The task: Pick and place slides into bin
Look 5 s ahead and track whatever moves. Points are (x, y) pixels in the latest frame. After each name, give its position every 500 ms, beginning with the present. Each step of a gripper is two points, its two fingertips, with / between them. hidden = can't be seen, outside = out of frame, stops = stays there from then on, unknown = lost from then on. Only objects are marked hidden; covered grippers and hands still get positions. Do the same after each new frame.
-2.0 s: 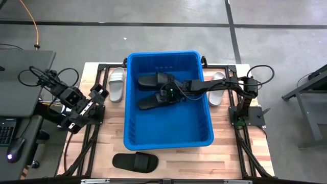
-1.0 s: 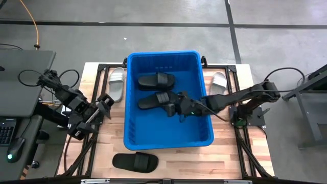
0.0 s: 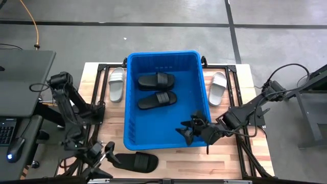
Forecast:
black slide sandal: (135, 163) (135, 163) (135, 163) (135, 163) (135, 163) (135, 166) (135, 170) (133, 177) (131, 178) (137, 162) (144, 143)
robot's left gripper: (120, 167)/(112, 178) (122, 174)/(118, 182) (128, 169)/(128, 176) (130, 167)/(132, 173) (133, 162)/(135, 169) (140, 167)/(141, 174) (141, 171)/(141, 172) outside outside (142, 168)/(142, 169) (153, 152)/(153, 152)
robot's right gripper: (176, 130)/(180, 124) (179, 133)/(183, 127) (181, 136)/(185, 129) (181, 136)/(185, 129) (181, 137)/(184, 129) (181, 137)/(184, 130) (181, 137)/(184, 129) (181, 137)/(184, 129) (181, 137)/(184, 129) (179, 141)/(182, 133) (178, 137)/(181, 130)

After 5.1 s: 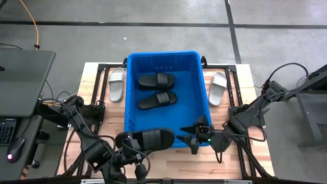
black slide sandal: (145, 141) (144, 137) (146, 135) (148, 140) (149, 145) (153, 127) (158, 107) (160, 98) (159, 99) stops
robot's left gripper: (154, 149)/(154, 149) (153, 145)/(153, 145) (155, 143)/(155, 143) (155, 142)/(155, 142) (146, 140)/(148, 143) (122, 131)/(123, 136) (113, 112)/(114, 117) (107, 99)/(108, 103) stops
robot's right gripper: (177, 137)/(180, 130) (173, 140)/(175, 131) (170, 136)/(172, 128) (169, 133)/(169, 132) (172, 137)/(172, 137) (177, 130)/(177, 130) (178, 107)/(178, 107) (182, 93)/(182, 93) (174, 96)/(175, 96) (170, 91)/(171, 91) (172, 94)/(172, 94)

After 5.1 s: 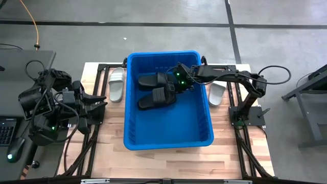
robot's left gripper: (107, 98)/(108, 102) (107, 98)/(108, 102) (106, 97)/(108, 102) (107, 97)/(108, 102) (107, 97)/(108, 102) (107, 99)/(108, 103) (107, 99)/(108, 104) (107, 100)/(108, 105) (108, 102)/(109, 107) (108, 102)/(109, 107) (110, 106)/(111, 111)
robot's right gripper: (172, 94)/(172, 94) (168, 93)/(168, 93) (171, 96)/(171, 96) (172, 95)/(176, 95) (175, 97)/(181, 96) (177, 91)/(183, 88) (179, 94)/(184, 88) (190, 125)/(194, 118) (220, 167)/(221, 157) (241, 167)/(242, 158) (231, 145)/(233, 138)

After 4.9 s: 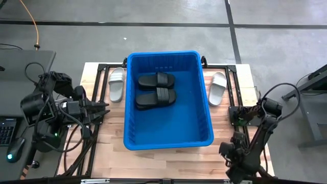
blue plastic bin: (167, 100) (167, 100) (167, 100) (167, 100) (167, 100) (167, 100) (167, 100) (167, 100) (164, 99) (162, 99) (160, 98)
robot's left gripper: (109, 105)/(110, 110) (111, 110)/(112, 114) (111, 110)/(112, 115) (111, 109)/(112, 114) (110, 107)/(112, 112) (110, 107)/(111, 111) (111, 109)/(112, 114) (114, 115)/(115, 120) (114, 115)/(115, 120) (114, 115)/(115, 120) (124, 111)/(125, 116)
robot's right gripper: (230, 148)/(232, 141) (226, 134)/(230, 128) (227, 136)/(232, 131) (224, 144)/(230, 140) (206, 143)/(213, 139) (211, 153)/(215, 148) (218, 145)/(223, 139) (223, 123)/(227, 119) (219, 112)/(222, 109) (222, 106)/(223, 103) (223, 103)/(225, 99)

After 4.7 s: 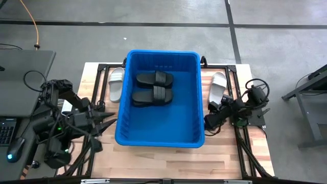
robot's left gripper: (116, 113)/(117, 118) (125, 111)/(127, 115) (125, 110)/(126, 114) (124, 105)/(126, 109) (128, 100)/(130, 104) (129, 96)/(131, 101) (129, 97)/(131, 101) (131, 98)/(133, 102) (133, 97)/(135, 102) (139, 95)/(140, 99) (139, 95)/(141, 100)
robot's right gripper: (227, 101)/(228, 98) (224, 103)/(225, 100) (230, 112)/(231, 108) (231, 132)/(233, 128) (219, 138)/(221, 135) (201, 124)/(202, 122) (196, 105)/(198, 104) (212, 78)/(215, 76) (225, 80)/(229, 79) (225, 80)/(229, 77) (221, 93)/(224, 90)

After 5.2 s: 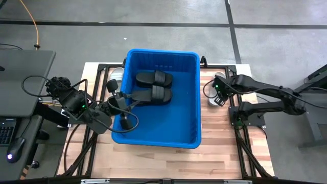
white slide sandal: (217, 89) (217, 89) (217, 89) (217, 89) (217, 89) (217, 89) (218, 89) (219, 90) (222, 93) (219, 85) (208, 88)
robot's left gripper: (139, 95)/(141, 100) (139, 96)/(141, 100) (141, 97)/(142, 101) (142, 98)/(143, 102) (142, 98)/(143, 103) (142, 98)/(143, 103) (142, 98)/(144, 102) (142, 97)/(143, 102) (141, 96)/(143, 100) (141, 94)/(142, 98) (149, 97)/(150, 101)
robot's right gripper: (222, 96)/(225, 92) (216, 96)/(218, 93) (217, 94)/(221, 90) (219, 92)/(224, 88) (218, 86)/(222, 82) (219, 86)/(224, 82) (222, 85)/(224, 83) (225, 89)/(225, 89) (229, 94)/(229, 94) (226, 83)/(226, 83) (212, 81)/(212, 81)

